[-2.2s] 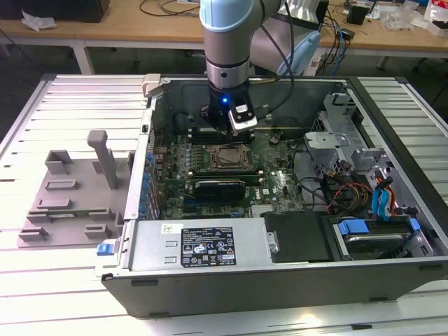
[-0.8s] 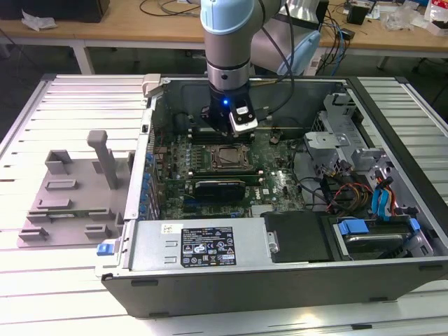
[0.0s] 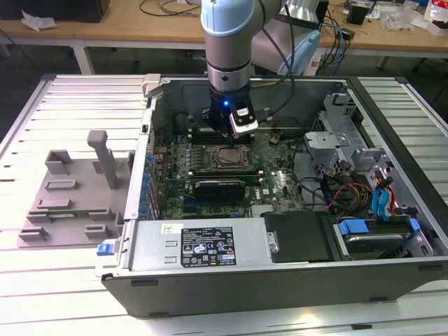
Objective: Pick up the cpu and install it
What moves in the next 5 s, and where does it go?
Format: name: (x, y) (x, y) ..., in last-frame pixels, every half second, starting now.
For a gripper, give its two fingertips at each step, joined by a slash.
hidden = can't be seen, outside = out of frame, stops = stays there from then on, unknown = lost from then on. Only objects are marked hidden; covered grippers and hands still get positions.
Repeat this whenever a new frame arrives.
gripper: (232, 144)/(232, 144) (233, 144)/(233, 144) (235, 144)/(235, 144) (235, 140)/(235, 140) (236, 141)/(236, 141) (236, 148)/(236, 148) (236, 154)/(236, 154) stops

